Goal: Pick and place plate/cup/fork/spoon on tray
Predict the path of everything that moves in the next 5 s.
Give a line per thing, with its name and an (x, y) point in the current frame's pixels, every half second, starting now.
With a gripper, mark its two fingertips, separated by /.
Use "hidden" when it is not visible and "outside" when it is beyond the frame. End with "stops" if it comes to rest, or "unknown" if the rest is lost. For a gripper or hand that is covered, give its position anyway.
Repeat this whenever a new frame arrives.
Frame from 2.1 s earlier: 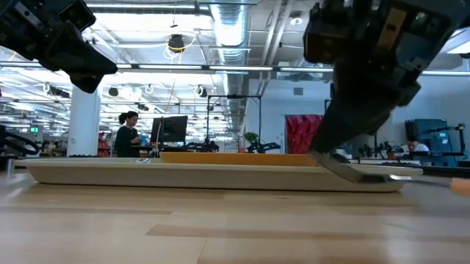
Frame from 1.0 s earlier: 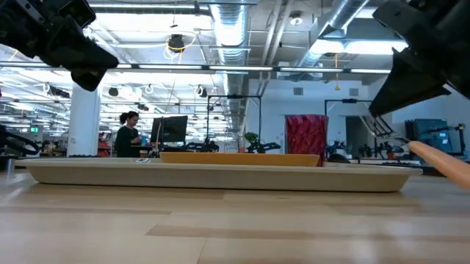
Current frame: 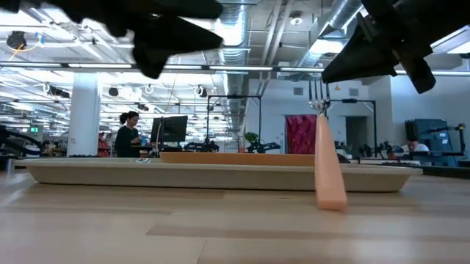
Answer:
fork with orange handle: (328, 150) (316, 148) (309, 147) (294, 147) (278, 139) (263, 129) (231, 111) (184, 117) (156, 127) (143, 133) (142, 136)
robot's left gripper: (222, 43)/(222, 19) (293, 105)/(334, 92) (292, 122)/(332, 121) (294, 134)/(318, 134) (295, 138)/(301, 139) (282, 144)/(287, 145) (250, 104)/(253, 104) (215, 116)/(218, 117) (145, 113)/(147, 113) (159, 140)/(162, 139) (152, 146)/(155, 145)
robot's right gripper: (320, 74)/(320, 74) (320, 71)/(320, 71) (322, 68)/(322, 68) (321, 66)/(321, 66) (323, 64)/(323, 64) (321, 63)/(325, 68) outside/(311, 8) outside (332, 49)/(332, 49) (324, 59)/(324, 59) (323, 58)/(323, 58)

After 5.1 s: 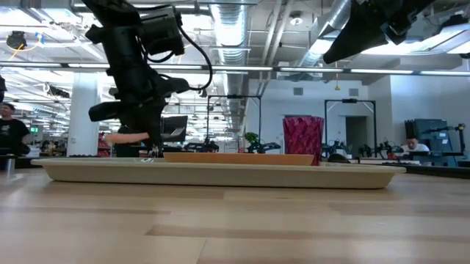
fork with orange handle: (142, 136) (137, 144) (137, 148) (137, 151) hidden hidden hidden hidden hidden hidden hidden
robot's left gripper: (152, 147)/(155, 146) (148, 155)/(152, 155) (154, 166)/(158, 165) (149, 167)/(154, 167) (150, 167)/(155, 167) (142, 168)/(153, 167) (155, 148)/(163, 147) (180, 152)/(180, 152) (181, 168)/(182, 168) (180, 166)/(181, 166) (184, 130)/(184, 129)
robot's right gripper: (323, 58)/(323, 58) (311, 48)/(311, 48) (311, 49)/(311, 49) (310, 49)/(311, 49) (310, 49)/(311, 49) (311, 49)/(311, 50) (311, 49)/(311, 50) (313, 47)/(313, 48) (312, 48)/(312, 48) (312, 48)/(312, 48) (320, 47)/(320, 47)

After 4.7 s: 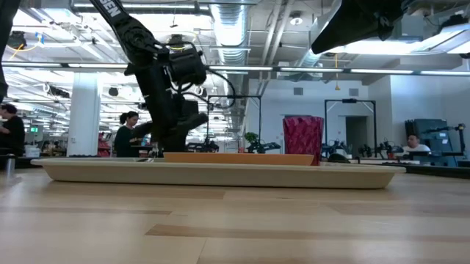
beige tray: (218, 173) (218, 173) (218, 173) (217, 174) (216, 174) (221, 176) (228, 177) stops
red patterned cup: (303, 143) (303, 143) (303, 143) (303, 143) (303, 142) (308, 142) (314, 142) stops
robot's left gripper: (182, 162)/(182, 162) (178, 121)/(178, 121) (118, 109)/(118, 109) (100, 163)/(100, 163) (93, 173)/(93, 173) (88, 173)/(87, 174) (79, 163)/(78, 163) (117, 64)/(117, 64) (135, 47)/(135, 47) (118, 59)/(118, 59) (120, 68)/(120, 68)
robot's right gripper: (312, 48)/(312, 48) (341, 58)/(341, 58) (338, 118)/(338, 118) (348, 176)/(348, 176) (362, 187)/(362, 187) (382, 192)/(382, 192) (390, 188)/(389, 187) (349, 106)/(349, 106) (324, 71)/(324, 71) (348, 76)/(348, 76) (360, 77)/(360, 77)

